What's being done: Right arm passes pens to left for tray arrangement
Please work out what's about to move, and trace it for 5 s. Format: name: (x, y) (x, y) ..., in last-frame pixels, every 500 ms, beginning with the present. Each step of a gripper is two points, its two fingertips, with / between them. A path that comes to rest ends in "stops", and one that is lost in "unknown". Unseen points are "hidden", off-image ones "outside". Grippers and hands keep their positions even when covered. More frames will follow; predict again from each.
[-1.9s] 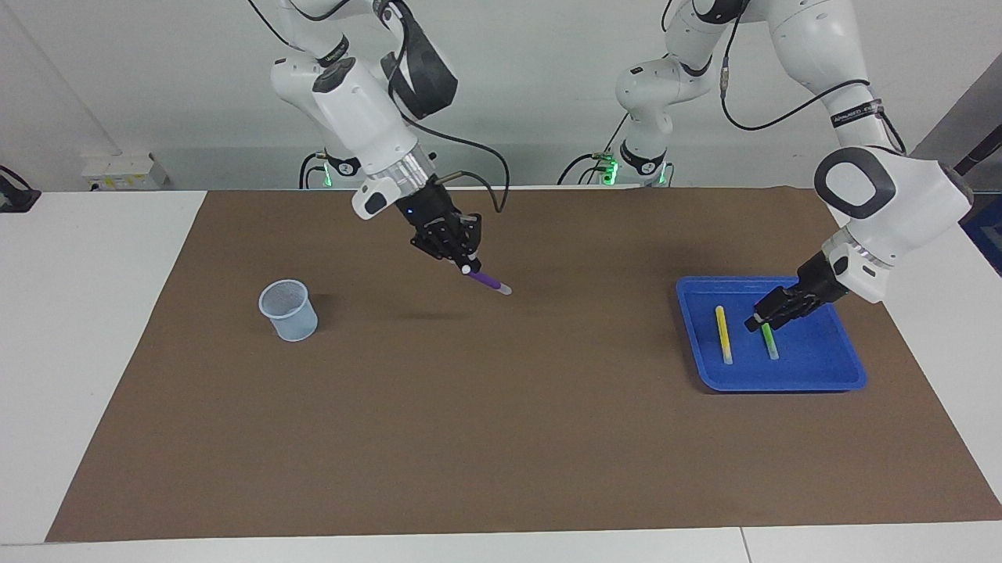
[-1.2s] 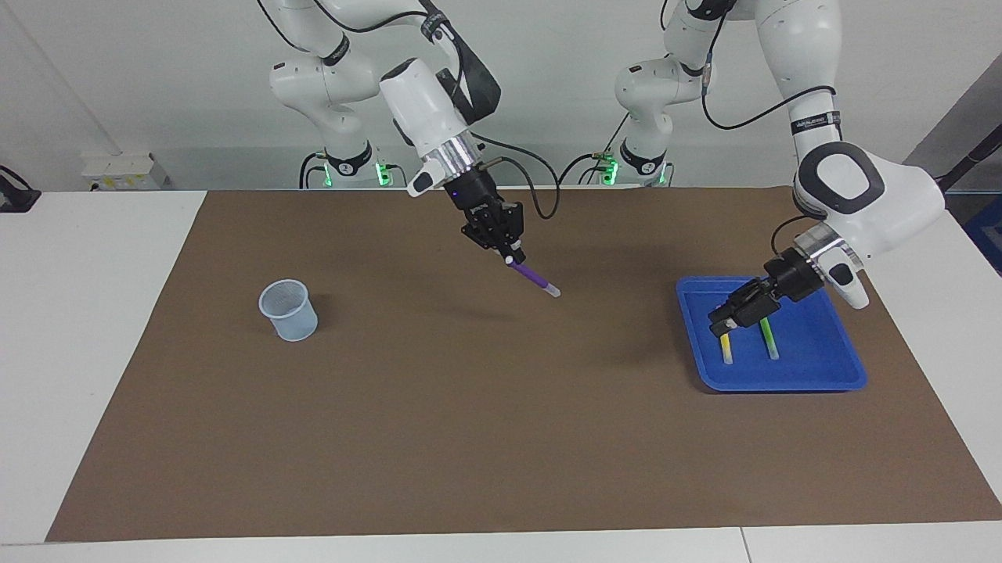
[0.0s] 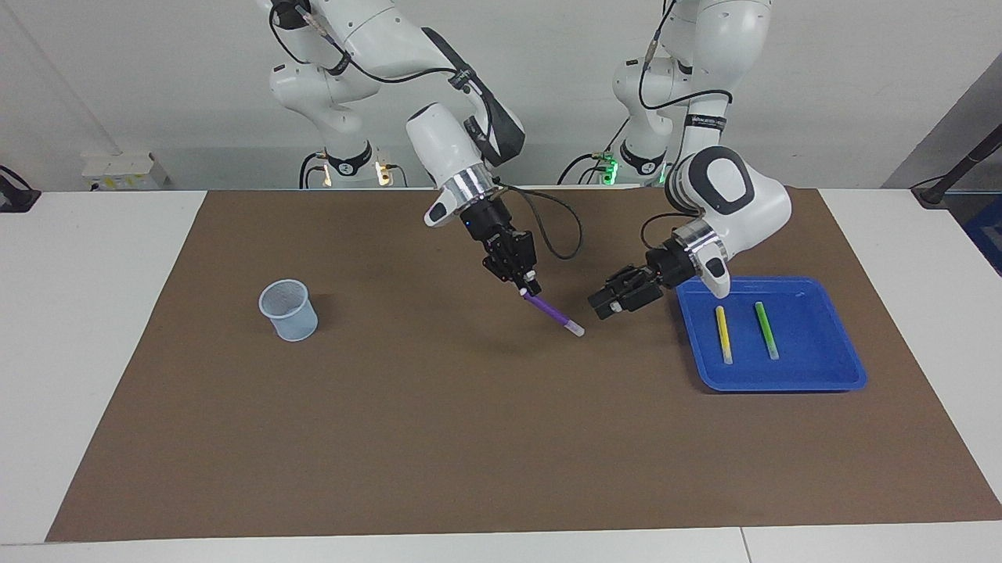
purple pen: (554, 313) (557, 320) (557, 321) (557, 321) (557, 321) (558, 321) (560, 321) (563, 322) (566, 320) (597, 312) (663, 290)
robot's left gripper: (589, 311)/(581, 301) (553, 305)/(545, 298) (555, 308)/(548, 302) (574, 317)/(565, 312) (567, 324)/(558, 318) (557, 329)/(550, 323) (556, 328)/(553, 326) (559, 329)/(556, 328) (558, 327)/(559, 326) (594, 315)/(597, 315) (664, 290)/(670, 290)
robot's right gripper: (534, 301)/(539, 298) (536, 304)/(541, 302) (537, 305)/(541, 303) (537, 305)/(542, 303) (537, 305)/(542, 303) (537, 305)/(542, 303) (537, 305)/(542, 303) (532, 306)/(547, 298) (482, 293)/(522, 281) (407, 266)/(451, 252) (329, 252)/(376, 238)

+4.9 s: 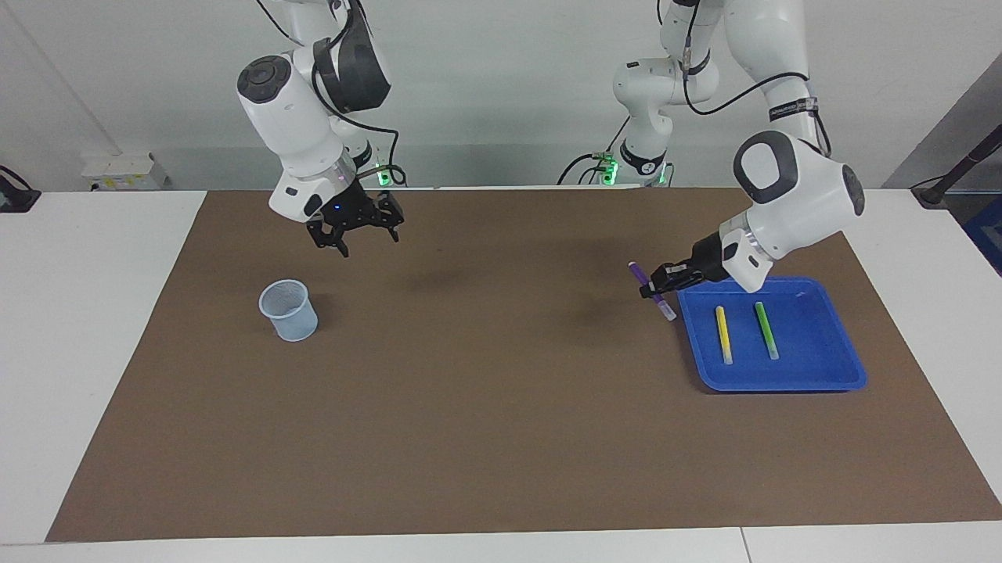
purple pen: (653, 291) (716, 286) (769, 283) (799, 300) (809, 314) (821, 323) (820, 331) (810, 339) stops
robot's left gripper: (654, 292)/(659, 292) (705, 289)/(711, 289) (771, 284)/(779, 284) (792, 301)/(799, 302) (802, 319)/(809, 319) (812, 328)/(819, 329) (811, 338)/(818, 338) (804, 342)/(811, 342) (789, 344)/(819, 344) (786, 342)/(826, 342) (793, 338)/(833, 338)
robot's right gripper: (339, 253)/(385, 239) (283, 256)/(331, 240) (277, 254)/(325, 239) (270, 255)/(321, 241) (280, 257)/(331, 247) (273, 255)/(324, 246) (262, 253)/(314, 245) (259, 246)/(312, 241) (253, 212)/(308, 208) (251, 207)/(306, 204) (222, 207)/(276, 207)

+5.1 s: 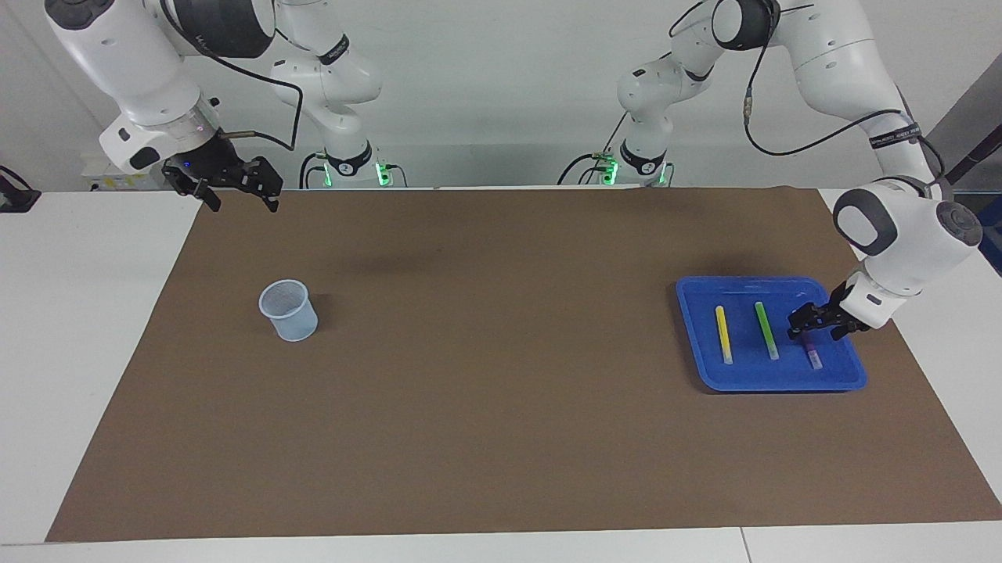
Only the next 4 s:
robot's left gripper: (793, 337)/(834, 338) (804, 333)/(846, 334) (810, 327)/(854, 326) (790, 305)/(835, 301) (800, 255)/(849, 252) (778, 220)/(832, 218) (762, 224)/(815, 222) (770, 223)/(823, 219) (775, 224)/(828, 219)

